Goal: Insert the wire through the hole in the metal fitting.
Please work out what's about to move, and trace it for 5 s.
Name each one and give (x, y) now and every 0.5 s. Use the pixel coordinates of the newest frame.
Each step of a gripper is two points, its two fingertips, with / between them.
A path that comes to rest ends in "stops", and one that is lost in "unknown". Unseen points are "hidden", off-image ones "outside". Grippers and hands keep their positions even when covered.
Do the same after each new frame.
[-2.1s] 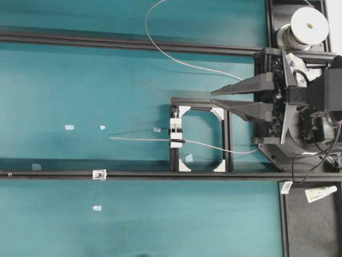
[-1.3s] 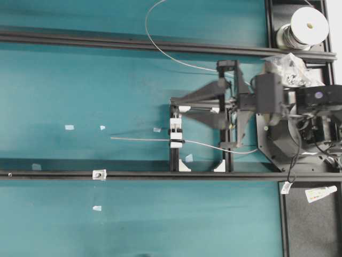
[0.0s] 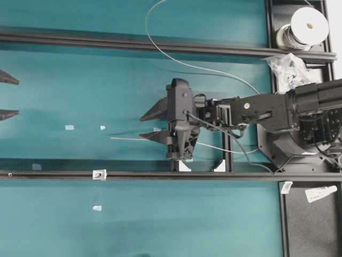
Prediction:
thin silver wire: (193, 91) (193, 91) (193, 91) (193, 91) (193, 91) (193, 92) (193, 91) (195, 90) (196, 91) (196, 96) (196, 100)
robot's left gripper: (21, 84)/(21, 115) (21, 81)/(21, 112) (21, 81)/(21, 112) (21, 80)/(21, 110) (20, 79)/(21, 109) (20, 79)/(21, 109) (20, 77)/(21, 107) (20, 76)/(21, 107) (20, 73)/(22, 103) (21, 74)/(22, 105) (35, 88)/(34, 119)
robot's right gripper: (143, 138)/(145, 118) (141, 145)/(143, 126) (142, 147)/(144, 129) (142, 147)/(144, 130) (143, 140)/(143, 137) (143, 139)/(143, 138) (144, 137)/(144, 136) (152, 130)/(152, 129) (159, 131)/(159, 130) (166, 142)/(166, 141) (168, 159)/(167, 158)

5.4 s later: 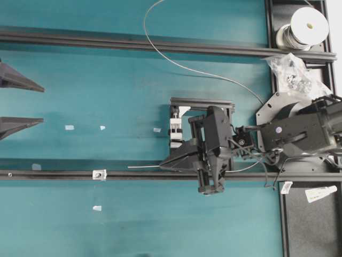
thin silver wire: (196, 104) (196, 107) (195, 109) (195, 109) (195, 108) (195, 108) (195, 108) (194, 109) (193, 109) stops
robot's left gripper: (46, 92)/(45, 123) (46, 110)/(41, 142) (57, 131)/(51, 161) (63, 145)/(57, 171) (63, 151)/(57, 177) (62, 152)/(56, 178) stops
robot's right gripper: (166, 166)/(166, 165) (160, 175)/(160, 174) (159, 181)/(159, 180) (158, 178)/(158, 177) (159, 176)/(159, 175) (159, 175)/(159, 174) (158, 175)/(158, 175) (155, 178)/(155, 177) (152, 177)/(152, 177) (150, 178)/(150, 177) (145, 178)/(146, 177)

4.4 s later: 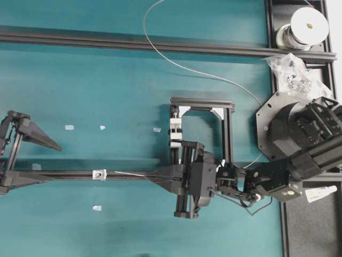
thin silver wire: (192, 109) (191, 110) (191, 110) (190, 110) (189, 111) (189, 110) (189, 110) (189, 111) (188, 111) (184, 112) (182, 113)
robot's left gripper: (62, 153)/(55, 179) (61, 154)/(54, 180) (61, 154)/(54, 180) (62, 154)/(55, 180) (62, 154)/(55, 180) (62, 154)/(55, 180) (62, 155)/(56, 181) (62, 155)/(56, 181) (63, 155)/(57, 181) (66, 156)/(60, 182) (75, 158)/(70, 184)
robot's right gripper: (150, 178)/(150, 177) (146, 178)/(146, 178) (144, 178)/(145, 177) (143, 178)/(143, 177) (139, 180)/(139, 179) (139, 179)/(139, 178) (142, 176)/(142, 175) (141, 180)/(142, 179) (137, 179)/(137, 178) (125, 178)/(125, 177) (117, 178)/(117, 177)

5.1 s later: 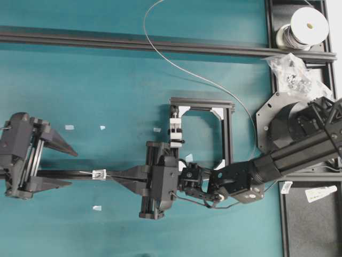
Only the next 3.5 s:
thin silver wire: (181, 114) (181, 114) (181, 114) (181, 113) (180, 113) (178, 114) (165, 117) (157, 118)
robot's left gripper: (77, 158)/(72, 184) (87, 156)/(84, 180) (88, 161)/(87, 176) (87, 168)/(87, 168) (86, 169)/(86, 169) (79, 167)/(79, 167) (51, 166)/(51, 166) (32, 169)/(32, 169)
robot's right gripper: (116, 178)/(116, 177) (115, 178)/(116, 177) (115, 177)/(116, 177) (115, 178)/(116, 177) (114, 182)/(116, 171) (113, 196)/(119, 161) stops

